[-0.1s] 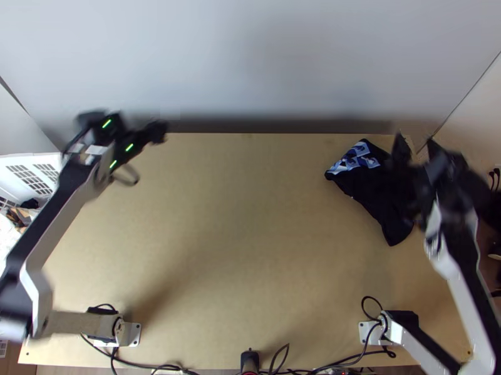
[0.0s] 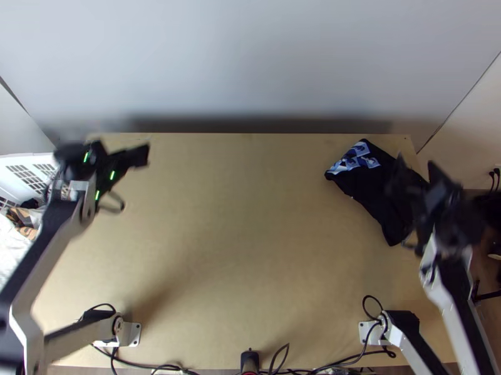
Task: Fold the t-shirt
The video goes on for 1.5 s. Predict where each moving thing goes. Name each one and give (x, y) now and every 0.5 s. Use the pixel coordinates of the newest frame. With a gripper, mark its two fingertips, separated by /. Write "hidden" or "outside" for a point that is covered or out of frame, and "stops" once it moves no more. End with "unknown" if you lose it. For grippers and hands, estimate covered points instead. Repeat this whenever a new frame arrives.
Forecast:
robot's left gripper: (130, 151)/(153, 146) (106, 206)/(131, 204) (107, 230)/(133, 229) (100, 234)/(127, 231)
robot's right gripper: (395, 153)/(428, 158) (389, 209)/(422, 212) (377, 224)/(404, 229) (374, 227)/(400, 233)

